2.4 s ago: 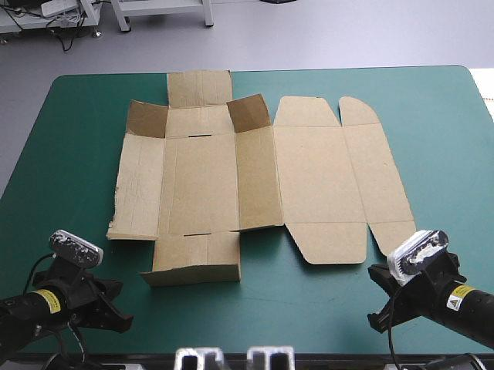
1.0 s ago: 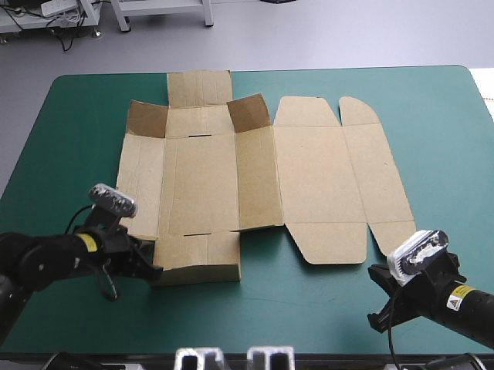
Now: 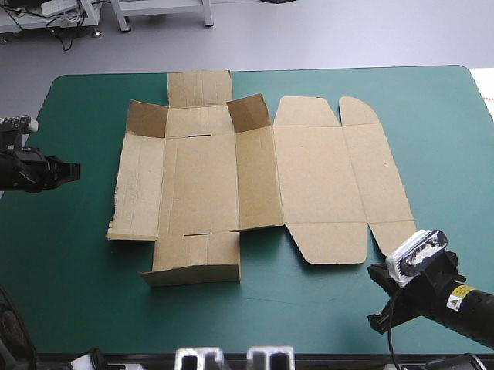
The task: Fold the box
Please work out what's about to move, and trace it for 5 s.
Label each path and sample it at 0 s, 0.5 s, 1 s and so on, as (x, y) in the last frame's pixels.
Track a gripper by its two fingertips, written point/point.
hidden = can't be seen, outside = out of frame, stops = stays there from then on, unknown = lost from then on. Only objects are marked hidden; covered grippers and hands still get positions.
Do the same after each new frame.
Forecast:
brown cardboard box: (259, 177) (259, 177) (259, 177) (259, 177) (257, 175) (253, 179) (243, 209) (236, 234) (236, 242) (233, 237) (231, 236)
left gripper: (78, 168)/(78, 173) (102, 179)/(101, 183) (126, 190)/(124, 194) (149, 200)/(147, 203) (147, 157)/(145, 161) (150, 124)/(149, 129) (173, 129)/(173, 133) (192, 134)/(192, 138) (198, 136)/(198, 142) (189, 131)/(189, 137) (190, 132)/(190, 138)
right gripper: (370, 267)/(369, 272) (369, 268)/(368, 273) (368, 269)/(367, 274) (367, 270)/(367, 274) (368, 259)/(368, 264) (369, 238)/(368, 243) (369, 177)/(369, 182) (365, 122)/(364, 127) (343, 94)/(342, 99) (321, 114)/(321, 118) (325, 124)/(326, 128)

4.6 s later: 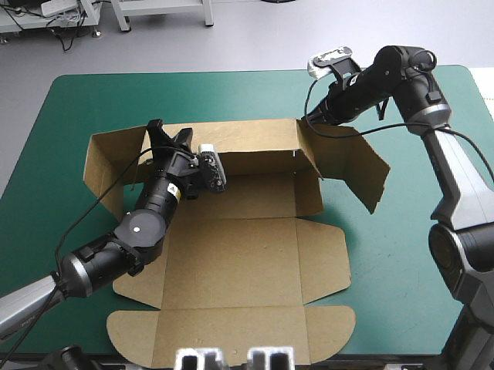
left gripper: (188, 130)/(188, 136) (190, 132)/(190, 138) (192, 134)/(192, 140) (192, 134)/(192, 140) (194, 134)/(194, 140) (196, 135)/(196, 141) (203, 135)/(203, 141) (208, 131)/(208, 137) (207, 136)/(207, 142) (206, 138)/(206, 144) (204, 138)/(204, 143)
right gripper: (318, 118)/(319, 122) (326, 126)/(327, 129) (321, 156)/(322, 160) (314, 178)/(314, 183) (321, 185)/(317, 193) (322, 181)/(304, 206) (306, 164)/(285, 194) (310, 157)/(288, 183) (308, 156)/(288, 178) (306, 158)/(292, 170) (306, 161)/(296, 167)

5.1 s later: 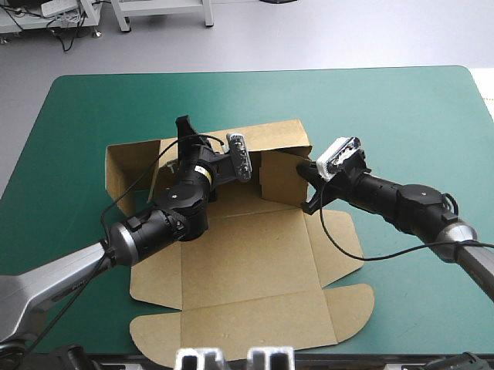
brown cardboard box: (239, 238) (235, 240) (244, 245) (257, 251) (279, 254) (290, 242) (297, 229) (293, 222) (292, 220) (298, 207) (309, 183)
left gripper: (203, 138)/(203, 143) (206, 119)/(207, 127) (182, 133)/(184, 139) (158, 146)/(161, 150) (131, 152)/(133, 156) (109, 144)/(109, 149) (106, 143)/(106, 148) (106, 141)/(106, 146) (109, 142)/(109, 147) (108, 141)/(108, 146) (103, 138)/(103, 142)
right gripper: (306, 161)/(296, 167) (309, 163)/(299, 167) (322, 169)/(313, 173) (338, 176)/(329, 179) (359, 180)/(352, 183) (360, 152)/(352, 156) (340, 111)/(331, 113) (339, 123)/(325, 122) (339, 137)/(322, 140) (353, 128)/(336, 134) (375, 107)/(358, 108)

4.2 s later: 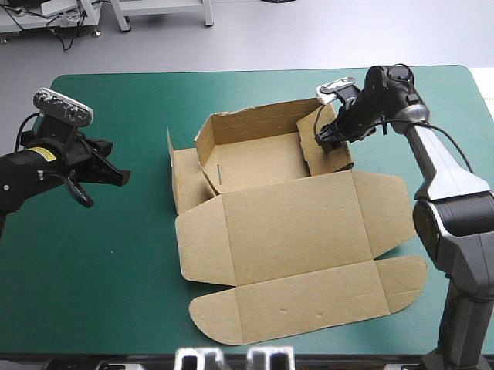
brown cardboard box: (292, 220) (303, 197) (314, 173) (324, 150) (324, 157) (324, 163) (318, 167) (291, 168) (265, 171) (247, 181) (253, 190)
left gripper: (111, 143)/(111, 148) (106, 140)/(106, 144) (101, 137)/(101, 141) (97, 133)/(97, 137) (156, 125)/(156, 129) (215, 117)/(215, 121) (215, 106)/(215, 111) (207, 108)/(203, 115) (198, 111)/(189, 120) (182, 122)/(170, 130) (181, 132)/(168, 140)
right gripper: (340, 141)/(323, 149) (362, 120)/(345, 123) (384, 98)/(367, 98) (405, 77)/(389, 73) (397, 81)/(381, 78) (390, 85)/(373, 82) (370, 86)/(355, 84) (344, 90)/(331, 89) (319, 93)/(308, 93) (297, 100)/(287, 99) (299, 107)/(289, 107)

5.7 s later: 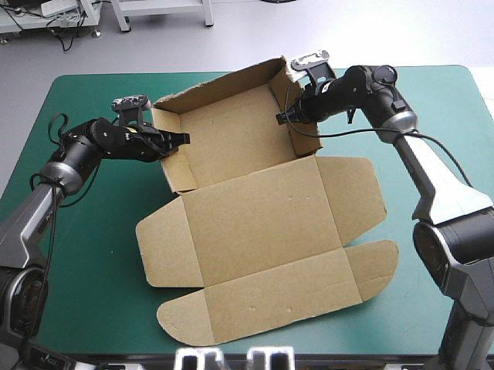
brown cardboard box: (259, 202) (247, 237) (242, 246) (254, 230) (262, 231) (260, 225) (258, 219) (257, 217) stops
left gripper: (181, 146)/(166, 152) (178, 169)/(165, 169) (181, 170)/(171, 168) (188, 164)/(179, 163) (195, 168)/(186, 166) (189, 160)/(178, 158) (180, 150)/(169, 148) (121, 125)/(121, 130) (106, 172)/(105, 177) (90, 220)/(90, 224) (82, 247)/(81, 251)
right gripper: (300, 116)/(290, 116) (297, 152)/(288, 153) (303, 166)/(295, 169) (310, 153)/(302, 156) (314, 154)/(306, 157) (305, 138)/(292, 141) (298, 122)/(279, 124) (307, 115)/(291, 111) (308, 128)/(290, 127) (308, 140)/(289, 143) (307, 146)/(298, 150)

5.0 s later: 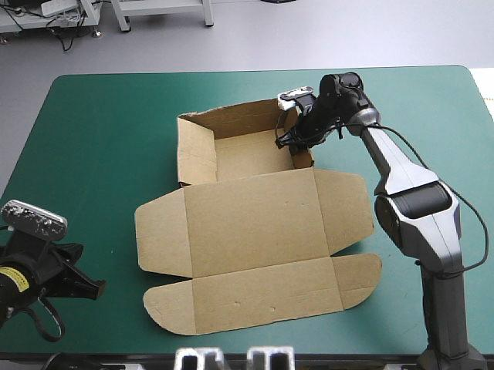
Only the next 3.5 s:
brown cardboard box: (255, 217) (325, 180) (378, 160) (408, 164) (425, 165) stops
right gripper: (302, 148)/(293, 152) (380, 115)/(371, 116) (440, 100)/(432, 99) (475, 112)/(471, 108) (492, 119)/(492, 113) outside (372, 70)/(371, 75) (354, 125)/(354, 129)

